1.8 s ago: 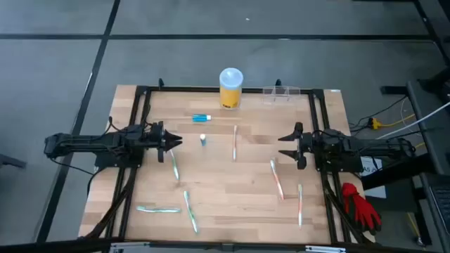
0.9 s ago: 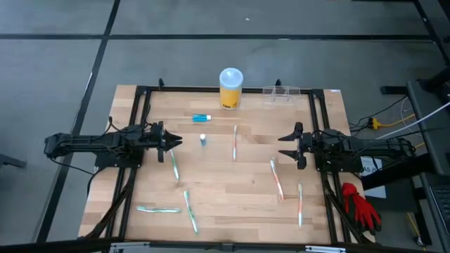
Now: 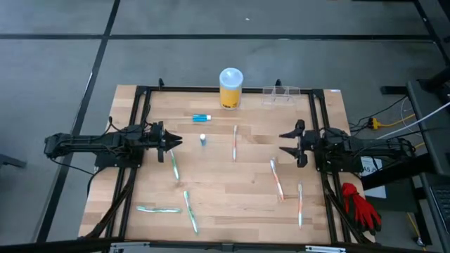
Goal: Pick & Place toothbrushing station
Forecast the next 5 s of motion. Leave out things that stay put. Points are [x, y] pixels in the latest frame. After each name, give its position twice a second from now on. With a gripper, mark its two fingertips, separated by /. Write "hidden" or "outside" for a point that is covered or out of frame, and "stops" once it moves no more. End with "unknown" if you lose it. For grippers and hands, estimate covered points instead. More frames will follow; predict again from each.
robot's left gripper: [182, 139]/[183, 142] [182, 139]/[183, 142] [180, 128]/[180, 130] [145, 101]/[143, 104] [150, 79]/[152, 83] [145, 115]/[148, 117] [190, 140]/[191, 143] [195, 133]/[196, 138] [191, 134]/[193, 138] [184, 142]/[188, 143] [184, 124]/[185, 127]
robot's right gripper: [279, 146]/[279, 135] [289, 120]/[286, 121] [296, 118]/[289, 119] [324, 109]/[312, 98] [313, 102]/[312, 93] [305, 138]/[310, 132] [289, 128]/[292, 120] [290, 128]/[292, 119] [291, 131]/[292, 121] [292, 137]/[293, 128] [290, 131]/[292, 123]

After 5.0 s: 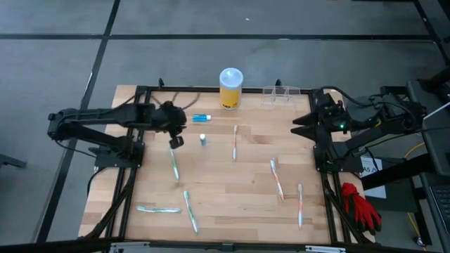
blue toothpaste tube with white cap: [202, 118] [202, 118] [202, 118] [202, 118] [202, 117] [200, 116] [198, 115] [198, 124] [201, 150] [209, 162] [212, 162]
robot's left gripper: [184, 124]/[185, 127] [184, 115]/[185, 122] [194, 115]/[194, 123] [193, 114]/[194, 122] [195, 116]/[195, 123] [194, 117]/[195, 122] [192, 114]/[192, 118] [196, 128]/[193, 132] [195, 156]/[191, 158] [202, 168]/[198, 169] [204, 167]/[200, 168]
robot's right gripper: [290, 131]/[292, 123] [286, 131]/[288, 124] [286, 131]/[288, 125] [286, 129]/[289, 123] [282, 131]/[285, 126] [280, 131]/[282, 126] [270, 137]/[272, 130] [254, 136]/[254, 124] [243, 152]/[238, 137] [231, 159]/[226, 143] [227, 166]/[222, 151]

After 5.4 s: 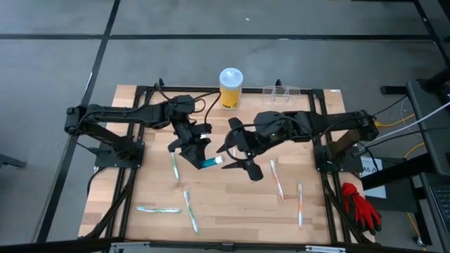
blue toothpaste tube with white cap: [212, 162] [211, 163] [210, 164] [214, 161] [232, 150] [254, 136] [276, 123] [280, 103] [283, 87] stops
robot's left gripper: [205, 167]/[201, 168] [204, 170]/[200, 171] [204, 170]/[199, 171] [206, 161]/[201, 163] [200, 130]/[199, 137] [190, 126]/[191, 135] [187, 123]/[189, 131] [186, 125]/[189, 131] [191, 130]/[194, 135] stops
robot's right gripper: [222, 168]/[217, 152] [219, 167]/[215, 154] [217, 165]/[216, 158] [221, 162]/[220, 156] [244, 172]/[242, 166] [262, 148]/[262, 142] [277, 124]/[279, 119] [280, 95]/[283, 92] [284, 85]/[288, 83] [282, 83]/[285, 81] [283, 87]/[286, 85]

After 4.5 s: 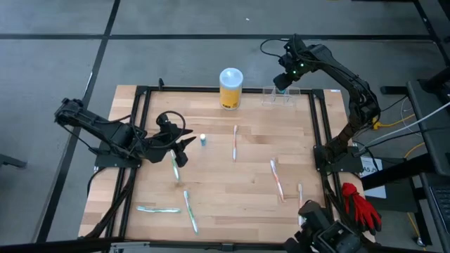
robot's left gripper: [193, 131]/[196, 137] [192, 131]/[195, 136] [199, 135]/[202, 140] [199, 136]/[202, 141] [199, 136]/[202, 141] [200, 136]/[203, 141] [202, 132]/[205, 137] stops
robot's right gripper: [282, 83]/[285, 81] [283, 87]/[286, 85] [282, 90]/[285, 89] [282, 89]/[285, 87] [281, 91]/[283, 88] [280, 94]/[282, 91] [282, 90]/[284, 87] [281, 92]/[282, 89] [280, 91]/[282, 88] [279, 90]/[282, 87] [278, 87]/[280, 83]

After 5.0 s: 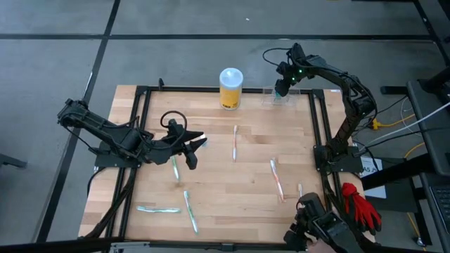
blue toothpaste tube with white cap: [203, 140] [203, 140] [203, 140] [203, 140] [203, 140] [203, 140] [202, 139] [203, 140] [206, 147] [210, 153] [200, 164]
robot's left gripper: [204, 133]/[207, 138] [203, 132]/[206, 137] [181, 126]/[183, 130] [176, 143]/[177, 145] [195, 148]/[196, 150] [200, 143]/[204, 148] [201, 143]/[206, 147] [201, 137]/[206, 141] [208, 140]/[210, 142] [219, 159]/[219, 161] [202, 176]/[200, 177]
robot's right gripper: [278, 87]/[280, 83] [268, 70]/[271, 68] [256, 121]/[256, 117] [273, 141]/[274, 135] [281, 135]/[284, 130] [283, 137]/[286, 131] [286, 140]/[288, 135] [284, 141]/[286, 136] [282, 139]/[283, 134] [263, 136]/[263, 129] [245, 146]/[242, 137]

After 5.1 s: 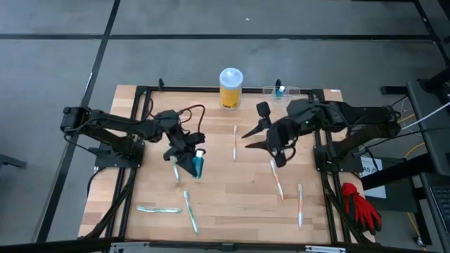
blue toothpaste tube with white cap: [198, 164] [195, 164] [189, 167] [184, 170] [181, 174] [186, 175] [191, 177] [193, 178] [205, 175] [220, 170] [262, 172]
robot's left gripper: [199, 176]/[197, 176] [196, 176]/[193, 175] [192, 175]/[190, 174] [182, 181]/[180, 180] [178, 186]/[177, 185] [182, 186]/[181, 185] [189, 190]/[188, 189] [190, 190]/[189, 188] [193, 184]/[191, 182] [202, 165]/[199, 163] [208, 154]/[205, 153]
robot's right gripper: [244, 145]/[241, 136] [220, 143]/[218, 136] [205, 152]/[203, 146] [203, 155]/[201, 150] [200, 164]/[197, 160] [197, 168]/[194, 164] [199, 167]/[196, 164] [200, 169]/[197, 166] [207, 168]/[205, 165] [231, 162]/[229, 158] [274, 173]/[271, 167]

